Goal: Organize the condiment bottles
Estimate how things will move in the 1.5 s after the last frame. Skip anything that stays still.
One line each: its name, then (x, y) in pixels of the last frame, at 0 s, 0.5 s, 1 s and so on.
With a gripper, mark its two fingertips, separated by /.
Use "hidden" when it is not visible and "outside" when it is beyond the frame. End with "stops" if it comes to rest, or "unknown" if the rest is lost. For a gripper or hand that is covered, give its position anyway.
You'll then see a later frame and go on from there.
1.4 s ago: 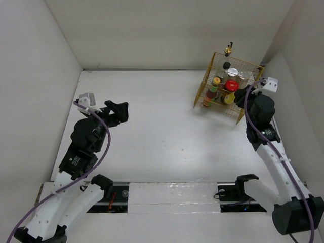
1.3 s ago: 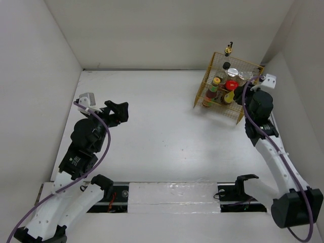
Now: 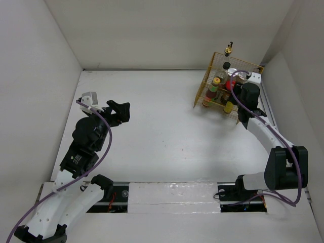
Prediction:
robot's right gripper: (232, 93)/(241, 95) (233, 82)/(251, 86) (192, 91)/(209, 84) (155, 134)/(166, 123)

